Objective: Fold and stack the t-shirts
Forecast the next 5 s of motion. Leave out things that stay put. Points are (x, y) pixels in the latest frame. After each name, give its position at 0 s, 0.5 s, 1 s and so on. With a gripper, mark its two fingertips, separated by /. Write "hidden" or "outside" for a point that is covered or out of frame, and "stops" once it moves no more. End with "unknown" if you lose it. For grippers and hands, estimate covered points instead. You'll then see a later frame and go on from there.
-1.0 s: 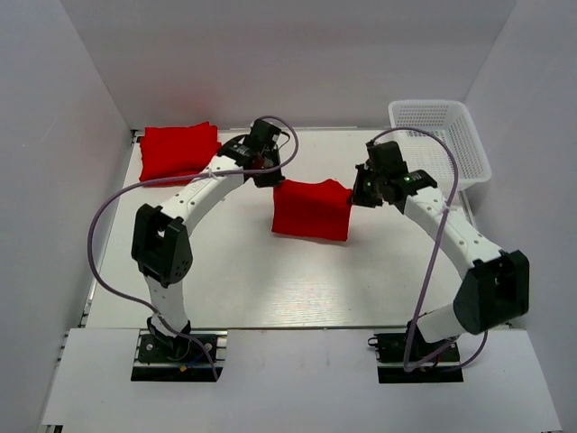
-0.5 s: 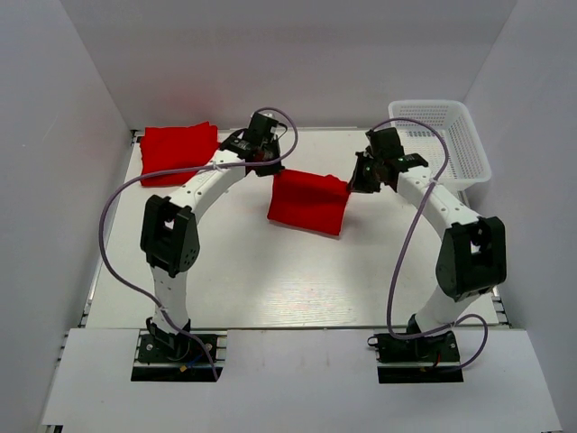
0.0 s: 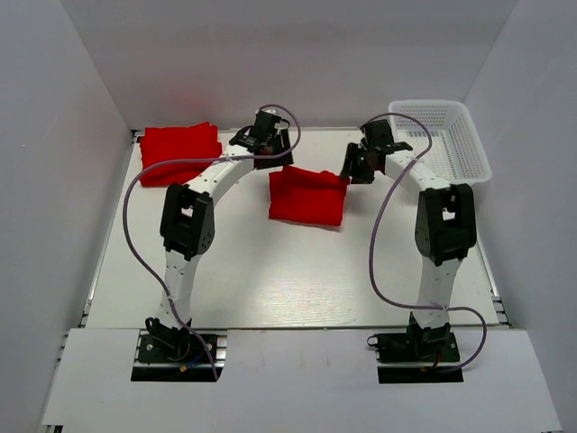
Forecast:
folded red t-shirt: (307, 196) (307, 194) (307, 194) (307, 192) (307, 192) (307, 192) (308, 189) (278, 160) (242, 143) (223, 133) (204, 129)
robot's left gripper: (270, 165)/(290, 162) (256, 172)/(282, 168) (263, 181)/(287, 180) (268, 183)/(292, 184) (263, 193)/(287, 193) (280, 196)/(294, 196) (288, 191)/(288, 191) (266, 147)/(267, 147) (237, 127)/(238, 127) (213, 121)/(214, 122) (195, 109)/(197, 110)
robot's right gripper: (340, 178)/(352, 181) (333, 166)/(356, 169) (319, 184)/(336, 186) (315, 184)/(331, 185) (326, 156)/(345, 153) (341, 172)/(364, 170) (353, 174)/(379, 174) (357, 177)/(384, 177) (358, 176)/(385, 176) (356, 173)/(382, 173) (352, 169)/(377, 171)

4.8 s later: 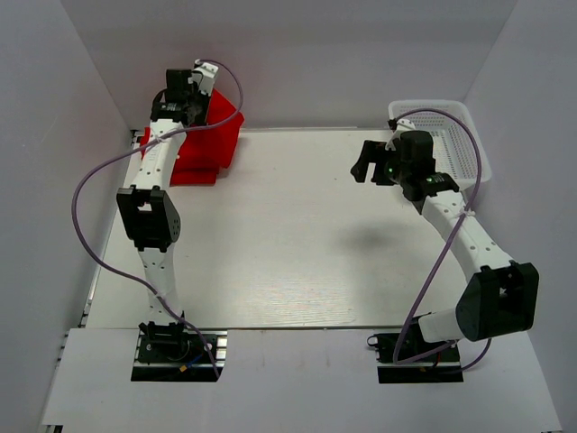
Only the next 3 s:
folded red t-shirt: (209, 129) (195, 130) (185, 134) (181, 143) stops
robot's left gripper: (201, 114)/(202, 115) (182, 115)/(183, 115) (167, 128)/(168, 128) (141, 133)/(167, 136) (124, 131)/(153, 130) (179, 154)/(210, 149) (211, 222)/(242, 220)
robot's right gripper: (353, 170)/(379, 171) (350, 167)/(375, 169) (350, 164)/(375, 166) (348, 164)/(373, 167) (347, 166)/(372, 169) (359, 185)/(386, 190) (368, 222)/(394, 228)

